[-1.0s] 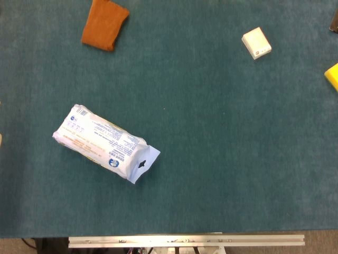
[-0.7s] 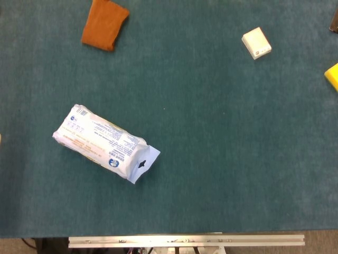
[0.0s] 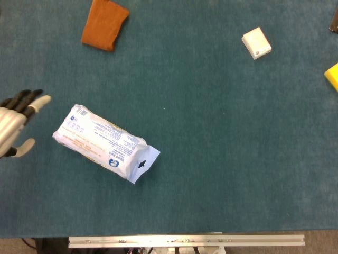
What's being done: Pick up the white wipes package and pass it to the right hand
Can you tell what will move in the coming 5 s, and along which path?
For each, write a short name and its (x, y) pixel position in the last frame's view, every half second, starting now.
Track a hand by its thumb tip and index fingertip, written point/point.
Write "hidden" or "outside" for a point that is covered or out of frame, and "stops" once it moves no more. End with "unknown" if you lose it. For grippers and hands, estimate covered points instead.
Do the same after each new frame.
white wipes package: (105, 143) (105, 143) (105, 143) (109, 138) (117, 124) (124, 105) (137, 109) (141, 112) (143, 115) (151, 114) (160, 112)
left robot hand: (33, 141)/(50, 98) (50, 147)/(79, 107) (65, 147)/(96, 110) (77, 148)/(104, 111) (89, 138)/(104, 101) (100, 125)/(105, 84) (113, 129)/(119, 87) (118, 131)/(124, 88) (118, 134)/(127, 88) (106, 134)/(118, 81) (90, 131)/(104, 75)
right robot hand: outside outside outside outside outside (246, 132)/(232, 71) (199, 132)/(177, 73) (176, 135)/(153, 76) (170, 131)/(149, 80) (179, 127)/(161, 88) (189, 127)/(172, 87)

